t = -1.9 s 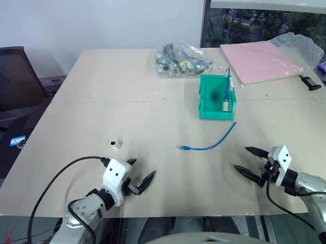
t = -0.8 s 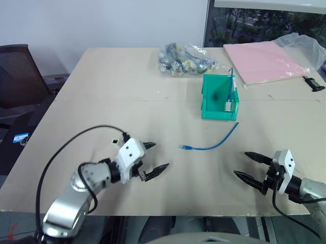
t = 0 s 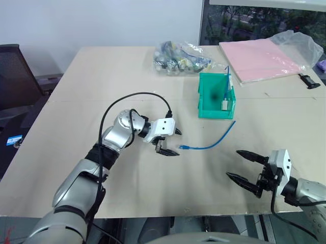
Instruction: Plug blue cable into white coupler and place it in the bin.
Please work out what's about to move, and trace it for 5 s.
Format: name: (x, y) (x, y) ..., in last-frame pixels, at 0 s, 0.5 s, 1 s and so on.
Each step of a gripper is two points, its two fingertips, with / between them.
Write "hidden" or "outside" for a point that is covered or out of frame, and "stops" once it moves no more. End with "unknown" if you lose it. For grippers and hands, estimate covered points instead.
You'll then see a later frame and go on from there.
blue cable: (213, 145) (218, 135) (235, 112) (233, 113) (232, 114) (227, 114) (227, 112) (245, 103) (236, 104) (230, 107) (221, 108)
white coupler: hidden hidden hidden hidden hidden hidden hidden hidden (118, 141) (123, 144) (165, 146)
left gripper: (182, 134)/(180, 155) (187, 138)/(187, 141) (207, 126)/(208, 128) (207, 128)/(208, 130) (207, 129)/(207, 131) (206, 128)/(207, 130) (205, 126)/(206, 135) (162, 110)/(175, 120) (103, 153)/(125, 153) (117, 144)/(133, 146) (165, 146)/(171, 151)
right gripper: (236, 151)/(226, 173) (229, 148)/(220, 169) (214, 139)/(205, 151) (212, 132)/(207, 139) (210, 126)/(208, 129) (209, 123)/(207, 126) (209, 120)/(207, 124) (221, 115)/(218, 119) (211, 120)/(208, 124) (206, 123)/(203, 127) (199, 127)/(196, 132)

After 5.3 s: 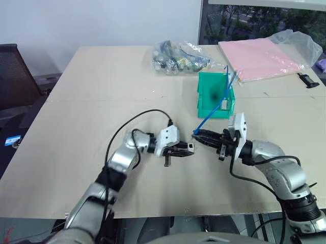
blue cable: (215, 109) (214, 111) (214, 112) (213, 112) (210, 111) (208, 111) (205, 112) (209, 115) (219, 119) (221, 121) (212, 117)
right gripper: (195, 130)/(192, 136) (196, 135)/(194, 140) (199, 137)/(197, 143) (198, 137)/(196, 143) (197, 137)/(195, 142) (196, 137)/(194, 143) (196, 139)/(194, 144) stops

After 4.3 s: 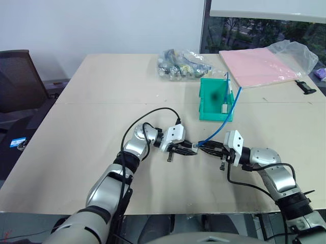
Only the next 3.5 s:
blue cable: (225, 122) (216, 118) (206, 115) (206, 110) (212, 102) (230, 53) (223, 78) (225, 79)
white coupler: (195, 147) (194, 148) (193, 148) (194, 145) (199, 136) (215, 87) (217, 96) (219, 97)
left gripper: (197, 146)/(197, 154) (196, 146)/(197, 154) (195, 146)/(196, 154) (192, 141)/(195, 152) (186, 127)/(192, 146) (179, 82)/(197, 97) (171, 93)/(191, 106) (144, 125)/(164, 136)
right gripper: (199, 141)/(197, 146) (197, 141)/(194, 146) (195, 140)/(192, 145) (196, 136)/(193, 141) (202, 125)/(199, 130) (224, 67)/(219, 72) (251, 60)/(233, 70) (257, 113)/(242, 127)

